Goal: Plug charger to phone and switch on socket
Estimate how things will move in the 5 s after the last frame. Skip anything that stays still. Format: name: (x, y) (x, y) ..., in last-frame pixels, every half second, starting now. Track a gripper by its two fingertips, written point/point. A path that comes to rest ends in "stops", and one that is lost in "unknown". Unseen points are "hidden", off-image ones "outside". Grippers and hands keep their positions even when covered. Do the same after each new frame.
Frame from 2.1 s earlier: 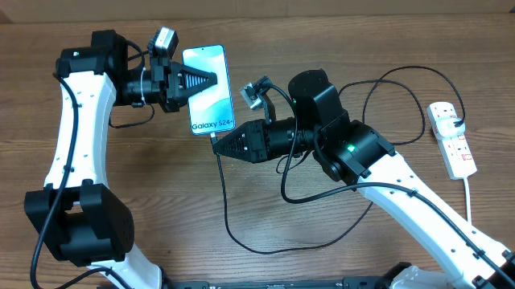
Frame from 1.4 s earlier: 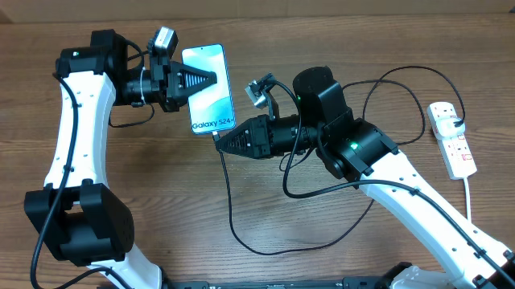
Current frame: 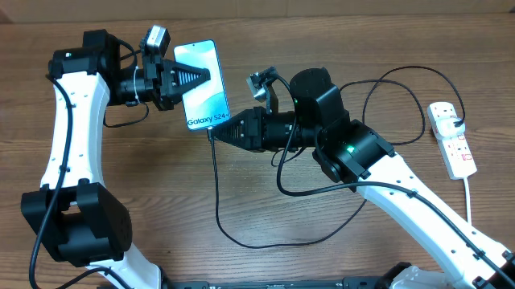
Galaxy smartphone with blue screen: (202, 85) (204, 86) (207, 88) (210, 89) (215, 89) (216, 89) (217, 89) (219, 90) (220, 92) (220, 93) (226, 100)
robot's left gripper: (209, 77)/(209, 77) (215, 80)/(215, 80) (215, 80)/(215, 80) (222, 82)/(222, 82) (223, 81)/(223, 81) (223, 81)/(223, 81) (223, 81)/(223, 81) (229, 83)/(229, 83) (229, 84)/(229, 84) (229, 87)/(229, 87) (237, 97)/(237, 97)
robot's right gripper: (217, 131)/(217, 131) (215, 119)/(232, 118) (212, 152)/(224, 148) (214, 150)/(221, 148) (216, 149)/(220, 148) (218, 150)/(219, 149) (219, 149)/(219, 149) (222, 149)/(222, 149) (222, 149)/(222, 149) (222, 150)/(222, 150) (217, 136)/(237, 135)

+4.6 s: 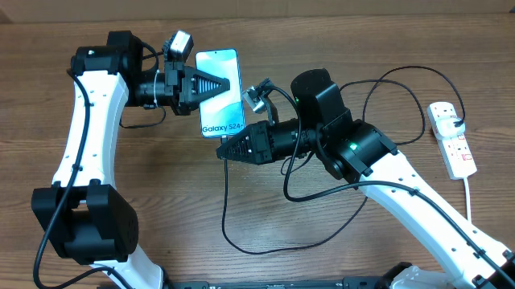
Galaxy smartphone with blue screen: (220, 93) (227, 101) (233, 109) (240, 115) (247, 115) (254, 114) (258, 110) (256, 114) (268, 119) (278, 125) (276, 134)
black charger cable: (347, 161) (347, 162) (347, 164) (347, 165) (349, 165) (351, 165) (352, 164) (353, 165) (355, 167) stops
robot's left gripper: (229, 88)/(229, 87) (237, 99)/(237, 98) (238, 102)/(239, 102) (247, 114)/(247, 114) (263, 113)/(263, 113) (266, 109)/(266, 109) (268, 106)/(268, 106) (268, 113)/(273, 106) (245, 118)/(266, 109) (212, 121)/(244, 118) (200, 119)/(234, 119)
robot's right gripper: (222, 150)/(222, 150) (223, 134)/(244, 134) (247, 122)/(266, 123) (248, 126)/(267, 125) (251, 131)/(264, 131) (249, 132)/(255, 130) (254, 128)/(255, 128) (252, 132)/(252, 132) (267, 137)/(267, 137) (275, 137)/(275, 137) (275, 148)/(275, 148)

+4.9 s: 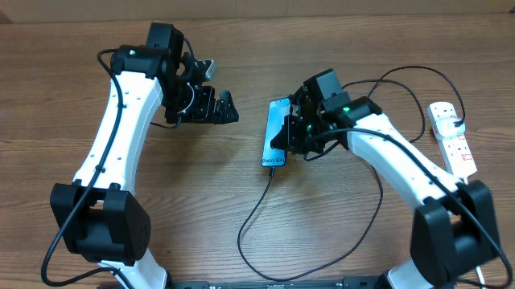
Galaxy smartphone with blue screen: (277, 132) (275, 138) (272, 144) (268, 145) (265, 146) (264, 146) stops
robot's right gripper: (275, 145)/(275, 145) (273, 149)/(273, 149) (270, 155)/(270, 155) (262, 155)/(263, 155) (264, 155)/(268, 155) (260, 156)/(275, 157) (257, 156)/(276, 157) (251, 154)/(278, 156) (249, 153)/(281, 156) (255, 151)/(288, 155) (261, 150)/(294, 154)

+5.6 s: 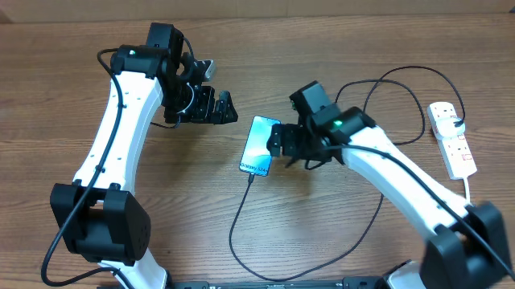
robot's right gripper: (272, 146)/(306, 150) (282, 140)/(324, 144) (334, 122)/(380, 133) (375, 117)/(421, 134) (385, 113)/(432, 132) (394, 109)/(440, 129) (402, 110)/(448, 131) (436, 114)/(477, 143) (467, 111)/(500, 146) (503, 105)/outside (487, 131)/(509, 166)

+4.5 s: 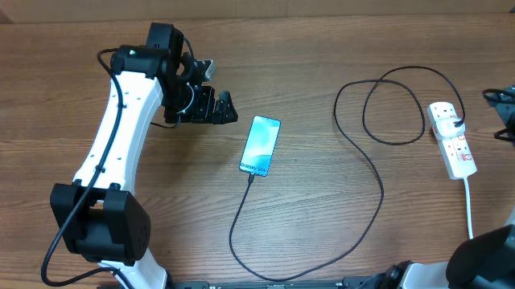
robot's right gripper: (503, 105)/outside (487, 131)/(509, 166) (475, 140)/(497, 173) (474, 138)/(497, 170) (470, 141)/(492, 173) (466, 141)/(489, 172) (465, 140)/(490, 171) (465, 137)/(489, 167) (463, 138)/(487, 169) (460, 140)/(484, 171) (457, 142)/(480, 173)

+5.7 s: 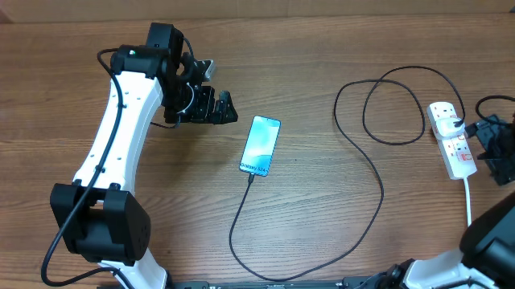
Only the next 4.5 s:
robot's left gripper: (199, 119)/(234, 119) (199, 119)/(234, 119) (199, 119)/(234, 119) (199, 119)/(234, 119) (199, 119)/(234, 119) (199, 119)/(234, 119) (199, 119)/(234, 119) (214, 115)/(252, 125) (223, 122)/(263, 144) (222, 127)/(262, 149)
robot's right gripper: (471, 138)/(494, 173) (411, 120)/(441, 143) (383, 126)/(416, 146) stops

